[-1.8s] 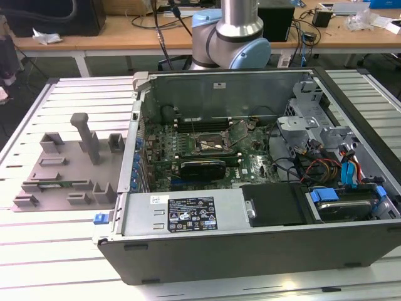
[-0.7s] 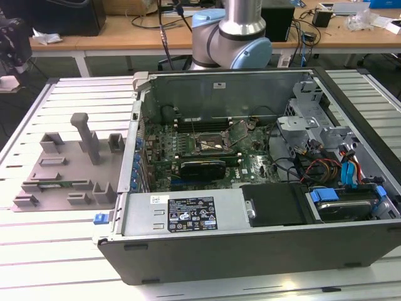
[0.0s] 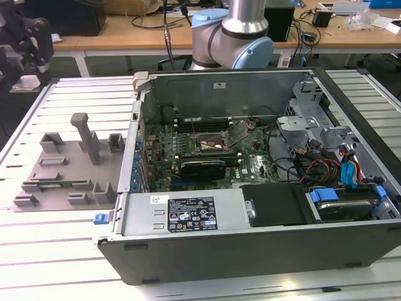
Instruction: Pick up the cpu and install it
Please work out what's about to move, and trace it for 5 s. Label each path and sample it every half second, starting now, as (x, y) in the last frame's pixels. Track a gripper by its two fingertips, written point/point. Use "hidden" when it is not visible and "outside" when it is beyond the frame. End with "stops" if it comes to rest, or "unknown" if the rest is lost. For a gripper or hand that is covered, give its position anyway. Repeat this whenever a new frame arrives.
silver square CPU: (26, 83) (40, 83) (54, 83) (69, 82) (84, 81) (98, 81) (112, 80) (124, 80) (138, 79) (150, 79) (159, 79)
gripper: (41, 82)/(15, 83) (58, 82)/(32, 82) (71, 82)/(44, 82) (86, 81)/(59, 82) (103, 81)/(77, 82) (115, 81)/(89, 81) (129, 81)/(103, 81) (141, 81)/(115, 81) (155, 80)/(130, 81) (167, 80)/(141, 81) (178, 80)/(152, 81)

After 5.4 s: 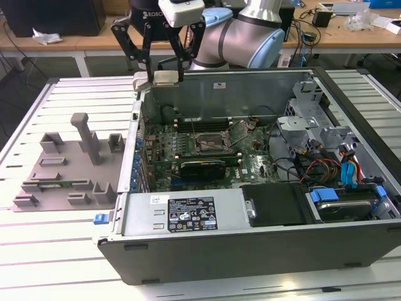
silver square CPU: (165, 78) (167, 79) (170, 83) (174, 89) (178, 94) (182, 98) (186, 103) (192, 108) (198, 113) (204, 117) (208, 120)
gripper: (181, 80)/(155, 80) (182, 81)/(157, 81) (185, 85)/(160, 85) (189, 91)/(165, 92) (193, 97)/(169, 97) (195, 100)/(172, 100) (199, 104)/(176, 104) (204, 109)/(181, 109) (212, 115)/(190, 114) (216, 119)/(194, 119) (220, 122)/(199, 122)

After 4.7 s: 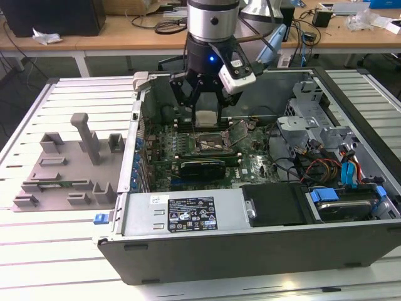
silver square CPU: (206, 119) (210, 121) (213, 122) (214, 123) stops
gripper: (217, 121)/(196, 120) (221, 122)/(201, 122) (224, 123)/(204, 123) (224, 125)/(204, 124) (224, 126)/(204, 126) stops

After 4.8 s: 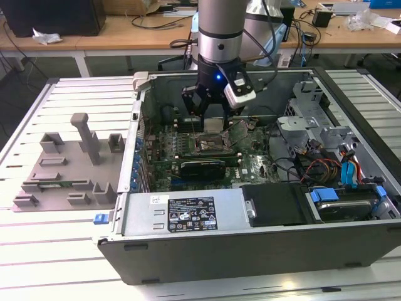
gripper: (224, 128)/(204, 127) (224, 128)/(205, 127) (224, 129)/(205, 126) (224, 130)/(206, 125) (224, 131)/(206, 125) (224, 132)/(207, 124) (224, 132)/(209, 124) (223, 133)/(209, 124) (223, 134)/(211, 123) stops

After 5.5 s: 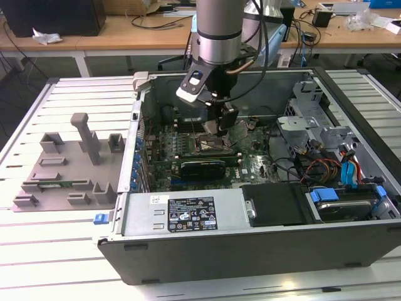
silver square CPU: (214, 127) (214, 127) (215, 128) (215, 128) (215, 129) (216, 131) (216, 134) (215, 135) (214, 137) stops
gripper: (221, 136)/(214, 123) (220, 136)/(215, 123) (219, 137)/(217, 124) (218, 137)/(217, 124) (219, 140)/(217, 127) (219, 141)/(216, 128) (218, 142)/(216, 129) (217, 144)/(215, 131) stops

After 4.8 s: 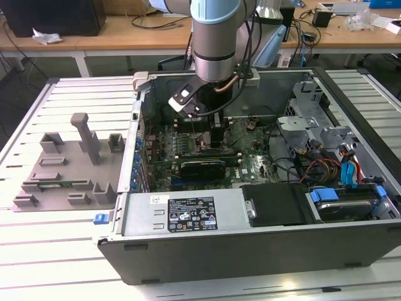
gripper: (215, 147)/(214, 134) (215, 146)/(213, 134) (214, 148)/(213, 135) (213, 148)/(212, 136) (213, 150)/(212, 137) (213, 150)/(211, 137) (213, 150)/(211, 137) (213, 150)/(211, 136) (213, 150)/(211, 135) (213, 145)/(212, 130) (213, 134)/(213, 133)

